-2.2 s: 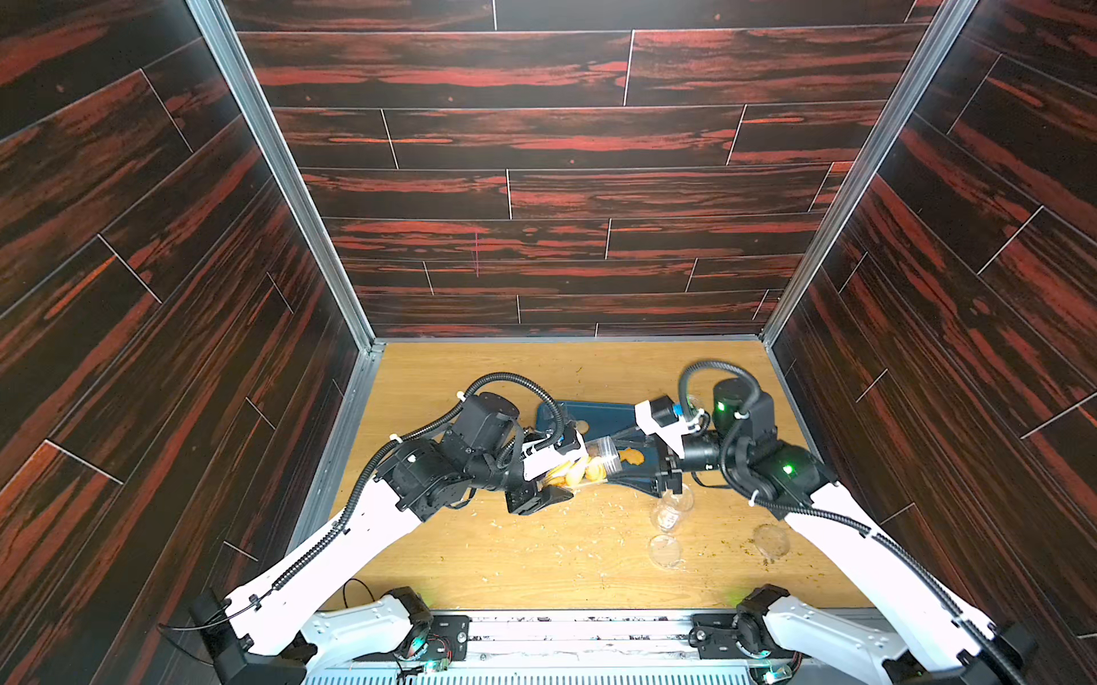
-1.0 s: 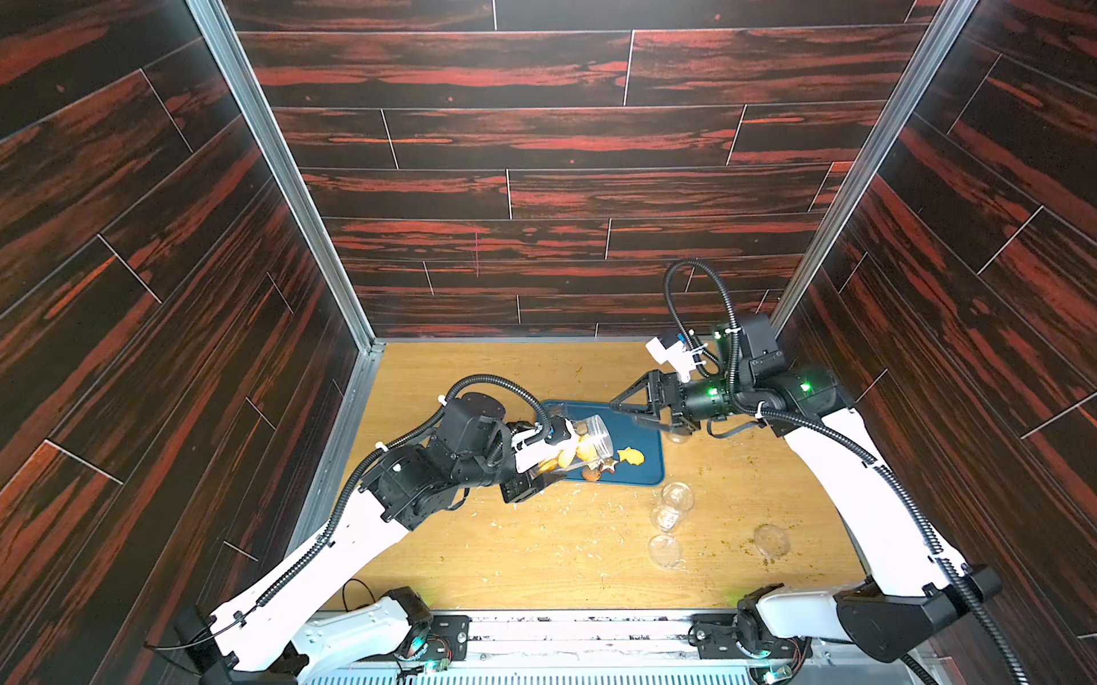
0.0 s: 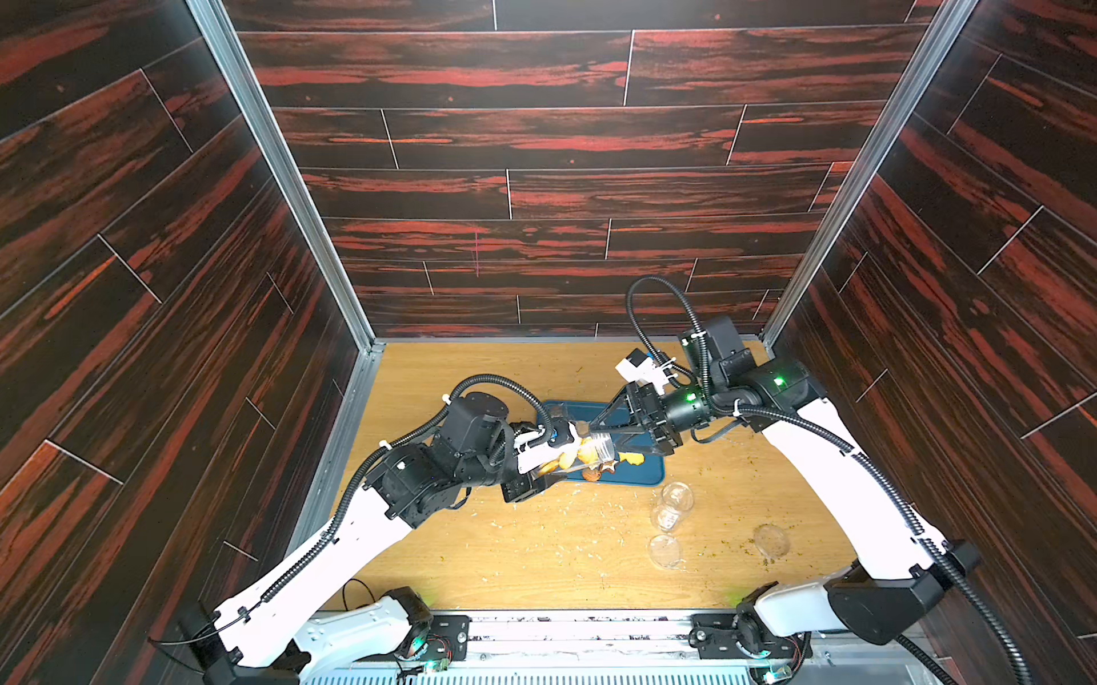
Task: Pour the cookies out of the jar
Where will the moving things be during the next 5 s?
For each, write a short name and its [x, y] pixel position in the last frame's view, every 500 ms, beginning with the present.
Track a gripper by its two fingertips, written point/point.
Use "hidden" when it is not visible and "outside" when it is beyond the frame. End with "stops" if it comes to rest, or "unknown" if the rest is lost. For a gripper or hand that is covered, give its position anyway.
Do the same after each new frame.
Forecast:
clear plastic cookie jar: [581, 454] [579, 455] [576, 459] [574, 461] [573, 458] [560, 454] [530, 442] [509, 439] [507, 445] [510, 454] [513, 462]
clear round jar lid: [605, 447] [603, 450] [602, 455] [602, 454] [615, 449] [634, 462] [618, 508] [601, 537] stops
yellow cookies: [571, 459] [569, 459] [567, 461] [567, 464] [567, 463] [554, 459] [523, 448] [504, 446] [502, 452] [504, 460] [507, 468]
robot's left gripper: [554, 443]/[564, 477] [554, 444]/[564, 477] [551, 446]/[561, 480] [552, 449]/[561, 483] [552, 454]/[562, 488] [544, 452]/[557, 484] [510, 435]/[531, 466] [487, 440]/[511, 470] [487, 442]/[511, 471] [473, 444]/[499, 473] [495, 459]/[516, 487]
robot's right gripper: [591, 428]/[613, 447] [587, 434]/[608, 451] [585, 440]/[602, 456] [590, 444]/[602, 453] [611, 452]/[620, 441] [635, 442]/[656, 436] [605, 520]/[631, 511] [589, 548]/[616, 536] [583, 545]/[618, 529] [571, 494]/[610, 478] [611, 406]/[654, 402]

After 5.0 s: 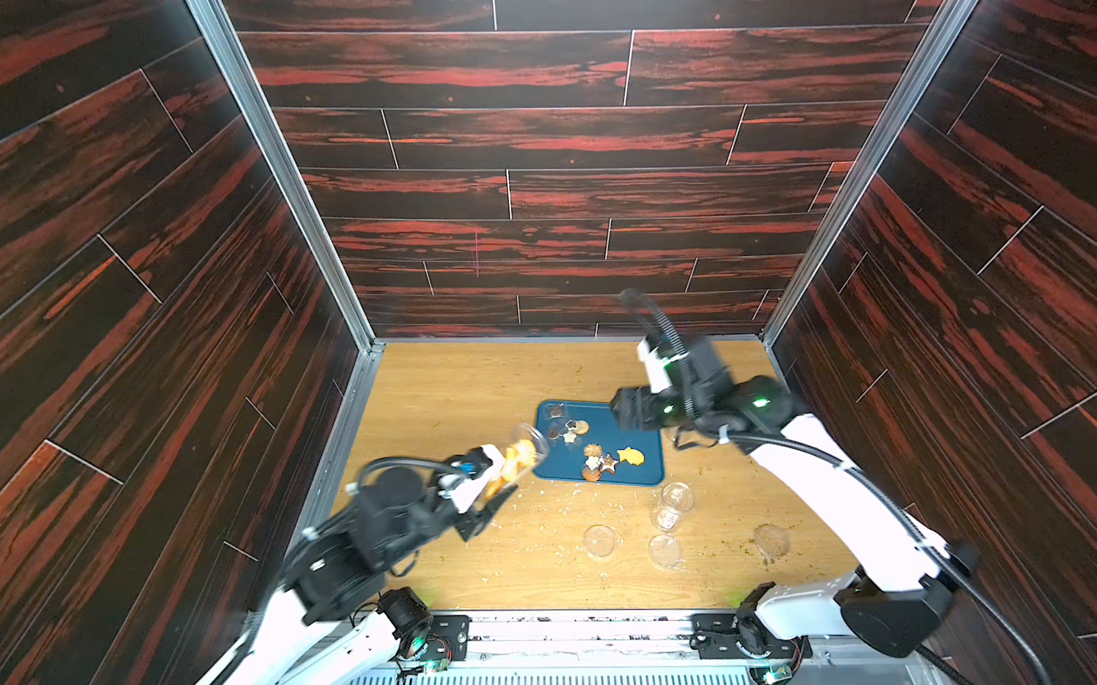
clear plastic cookie jar: [513, 462] [538, 490] [547, 487] [556, 478] [559, 466] [559, 460] [559, 455] [562, 460] [572, 463] [583, 454] [580, 454]
yellow cookies: [507, 468] [533, 498] [542, 492] [552, 485] [557, 473] [560, 468] [558, 462] [562, 468] [571, 469] [584, 459] [582, 459]
robot's left gripper: [495, 459]/[516, 487] [518, 492]/[535, 516] [524, 490]/[542, 512] [533, 485]/[551, 504] [539, 478]/[556, 495] [545, 476]/[564, 489] [543, 480]/[565, 486] [548, 491]/[572, 490] [568, 483]/[591, 473] [585, 472]/[603, 453] [579, 479]/[598, 461]
robot's right gripper: [611, 407]/[654, 402] [646, 382]/[692, 378] [630, 424]/[671, 421] [632, 421]/[673, 419] [637, 433]/[678, 431] [641, 443]/[681, 442] [635, 452]/[674, 452] stops

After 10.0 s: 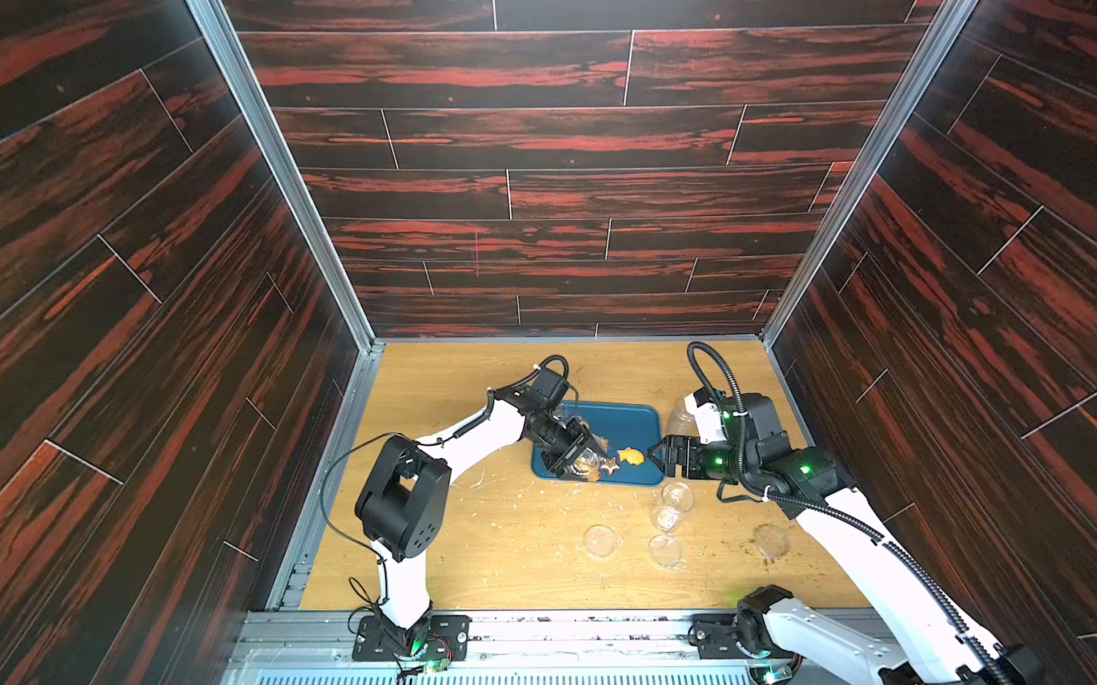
clear plastic cookie jar: [586, 456] [588, 455] [589, 454] [585, 460] [577, 466] [576, 458] [558, 441] [545, 431] [532, 434] stops
robot's left gripper: [588, 478]/[606, 458] [592, 475]/[609, 453] [593, 475]/[612, 454] [582, 490]/[601, 469] [580, 482]/[601, 462] [578, 479]/[599, 461] [554, 471]/[578, 461] [532, 455]/[555, 456] [522, 450]/[543, 464] [521, 442]/[541, 465] [527, 439]/[546, 465]
robot's right gripper: [648, 453]/[684, 455] [648, 452]/[684, 454] [648, 451]/[683, 454] [646, 450]/[682, 454] [649, 453]/[684, 458] [650, 455]/[685, 460] [644, 458]/[678, 463] [627, 450]/[660, 454] [606, 451]/[635, 454] [557, 404]/[579, 397] [539, 409]/[569, 401]

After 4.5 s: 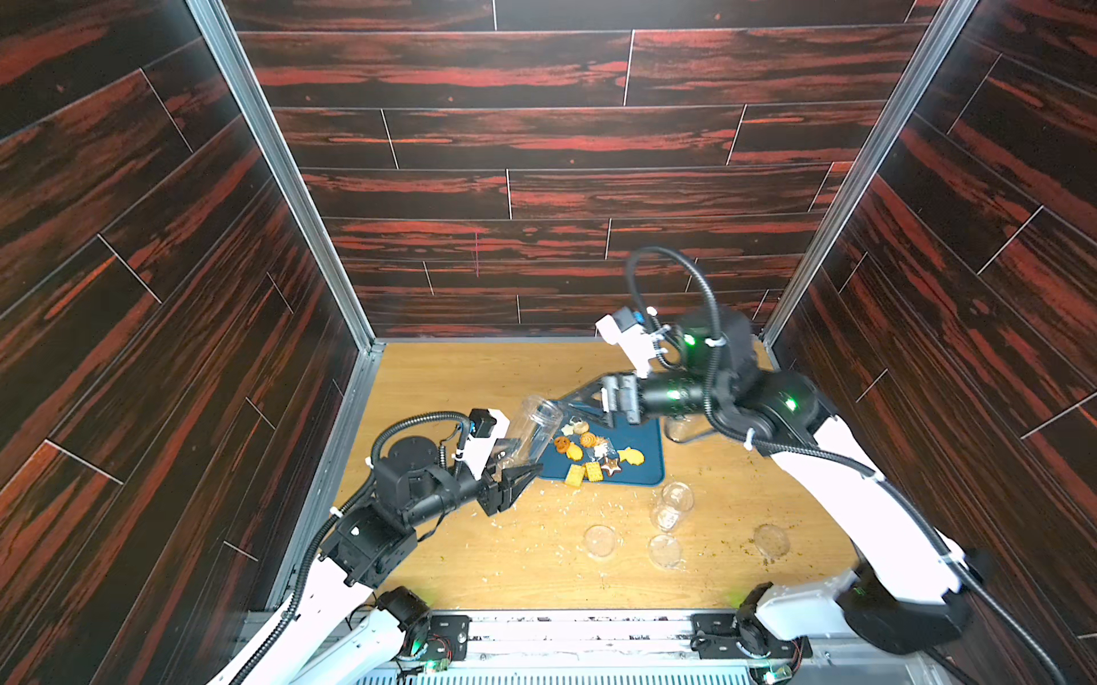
clear plastic cookie jar: [533, 435] [533, 440] [531, 444] [527, 446] [525, 448] [522, 449] [531, 445] [562, 452] [574, 473] [581, 503] [578, 507]
robot's left gripper: [521, 443]/[541, 466] [527, 439]/[546, 465] [527, 440]/[545, 467] [524, 441]/[542, 469] [521, 442]/[539, 470] [511, 432]/[542, 477] [501, 447]/[533, 493] [454, 464]/[496, 496] [419, 466]/[468, 470] [401, 487]/[447, 468] [382, 495]/[429, 474]
robot's right gripper: [561, 404]/[583, 398] [541, 408]/[571, 400] [531, 417]/[555, 410] [527, 424]/[549, 419] [529, 424]/[546, 421] [528, 422]/[545, 420] [538, 416]/[557, 414] [558, 434]/[583, 428] [564, 458]/[589, 449] [562, 495]/[587, 482] [561, 501]/[586, 488]

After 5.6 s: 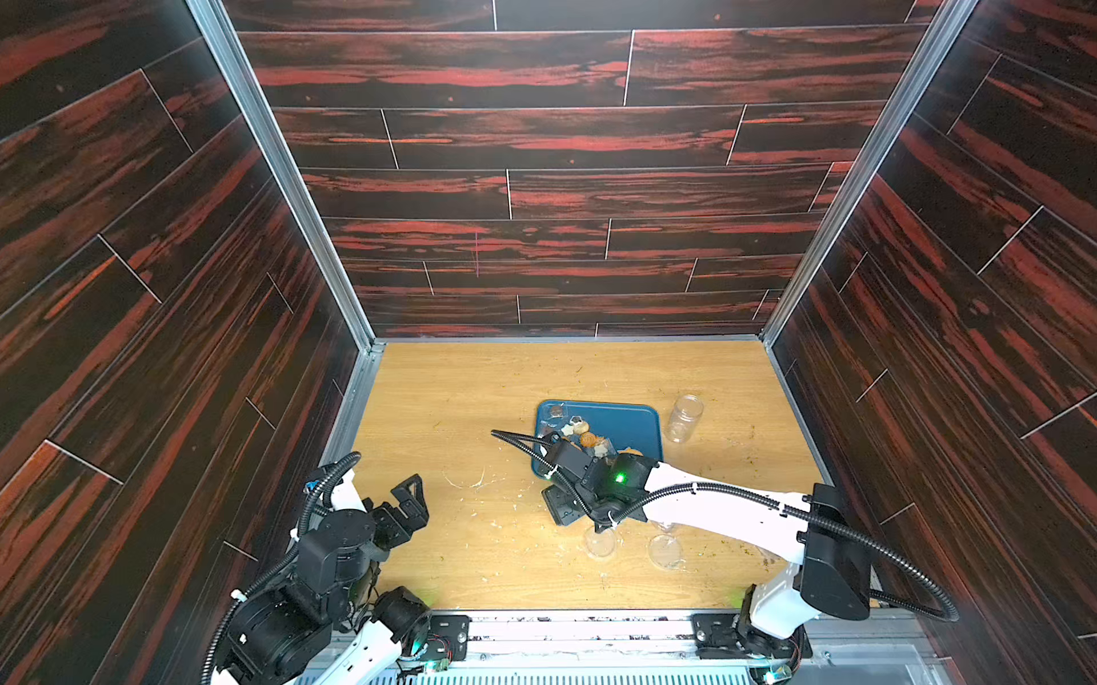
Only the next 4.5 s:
robot's left gripper: [372, 501]/[420, 479] [372, 501]/[420, 479] [372, 501]/[420, 479] [371, 503]/[418, 480] [371, 503]/[418, 480] [371, 503]/[417, 481] [371, 503]/[417, 480] [377, 485]/[425, 464] [407, 457]/[456, 440] [418, 437]/[465, 419]
robot's right gripper: [549, 503]/[575, 488] [550, 506]/[577, 490] [552, 510]/[580, 493] [551, 511]/[582, 494] [549, 515]/[589, 494] [550, 513]/[589, 491] [541, 489]/[583, 467] [532, 442]/[577, 419] [591, 372]/[639, 361] [673, 325]/[721, 327]

